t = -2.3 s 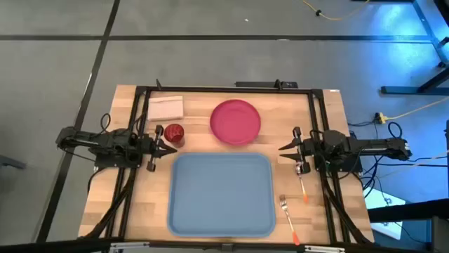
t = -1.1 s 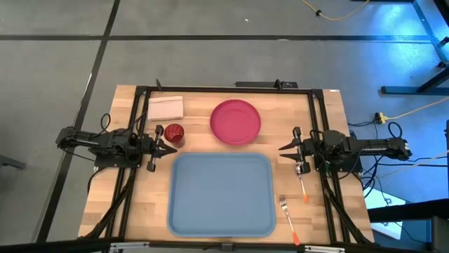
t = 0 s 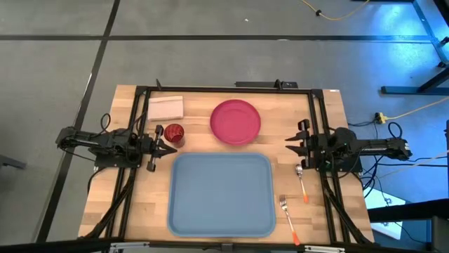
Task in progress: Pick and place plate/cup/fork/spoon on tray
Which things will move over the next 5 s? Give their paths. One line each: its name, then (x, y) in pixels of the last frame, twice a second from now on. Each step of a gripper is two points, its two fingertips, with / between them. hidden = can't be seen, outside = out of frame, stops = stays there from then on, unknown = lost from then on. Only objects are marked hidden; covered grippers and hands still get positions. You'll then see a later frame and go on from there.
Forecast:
pink plate: (235, 122) (235, 122) (235, 122) (235, 122) (235, 122) (235, 122) (235, 122) (234, 123) (234, 126) (235, 130) (239, 132)
robot's left gripper: (177, 151)/(177, 151) (177, 151)/(177, 151) (176, 145)/(176, 145) (175, 144)/(175, 144) stops
robot's right gripper: (286, 146)/(285, 140) (289, 130)/(289, 125) (284, 106)/(287, 101) (279, 66)/(284, 63) (272, 85)/(275, 83) (258, 103)/(261, 101) (254, 110)/(257, 108) (253, 112)/(256, 110) (251, 115)/(253, 113) (247, 110)/(247, 110) (247, 101)/(247, 101)

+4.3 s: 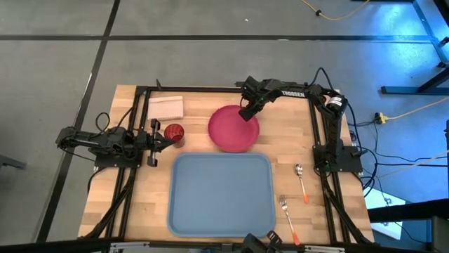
pink plate: (234, 129) (237, 131) (239, 139) (235, 166) (232, 193) (222, 194) stops
robot's right gripper: (249, 113)/(250, 113) (242, 98)/(243, 98) (250, 117)/(250, 117) (246, 153)/(246, 153) (232, 165)/(232, 164) (221, 167)/(221, 166) (221, 167)/(221, 166) (222, 167)/(222, 166) (221, 166)/(221, 165) (224, 166)/(224, 165) (225, 168)/(225, 163)

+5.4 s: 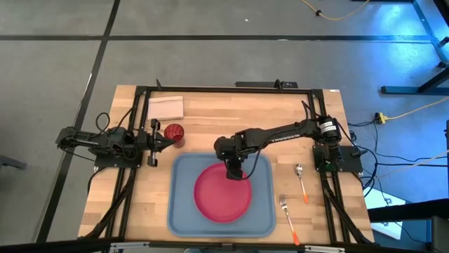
robot's right gripper: (229, 167)/(230, 162) (227, 165)/(227, 163) (248, 142)/(248, 142) (292, 136)/(292, 136) (300, 164)/(300, 164) (304, 171)/(304, 171) (300, 173)/(301, 173) (305, 181)/(305, 181) (308, 182)/(309, 182) (300, 184)/(303, 184) (300, 182)/(303, 182)

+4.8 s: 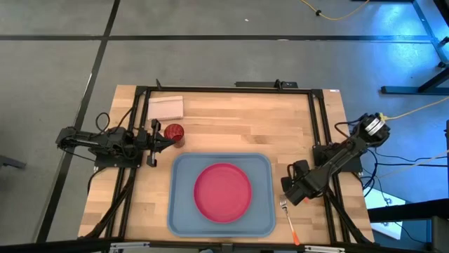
orange-handled spoon: (302, 183) hidden hidden (291, 182) (277, 181) hidden hidden hidden hidden hidden (267, 190)
robot's right gripper: (300, 182)/(302, 182) (299, 183)/(302, 183) (300, 183)/(300, 183) (295, 179)/(296, 179) (269, 182)/(270, 182) (265, 192)/(265, 192) (265, 192)/(266, 192) (266, 192)/(267, 192) (266, 190)/(267, 190) (264, 191)/(268, 190) (279, 195)/(283, 194)

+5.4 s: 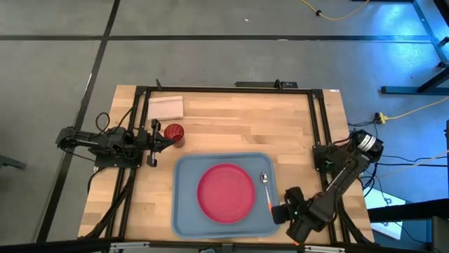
orange-handled fork: (289, 220) hidden hidden hidden hidden hidden hidden (262, 191) stops
robot's right gripper: (285, 211)/(289, 210) (287, 219)/(292, 218) (286, 217)/(291, 216) (285, 214)/(289, 213) (286, 206)/(286, 206) (290, 200)/(290, 200) (269, 184)/(270, 184) (258, 183)/(259, 183) (258, 185)/(259, 184) (257, 185)/(259, 184) (257, 181)/(259, 181)

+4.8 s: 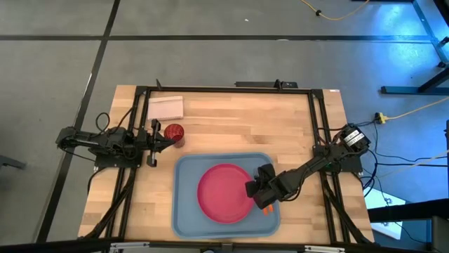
robot's right gripper: (257, 184)/(260, 183) (254, 172)/(257, 171) (249, 159)/(252, 157) (275, 132)/(278, 130) (278, 135)/(281, 133) (263, 151)/(264, 148) (268, 170)/(267, 167) (274, 169)/(273, 166) (279, 167)/(278, 164) (280, 159)/(279, 156) (279, 160)/(278, 157)

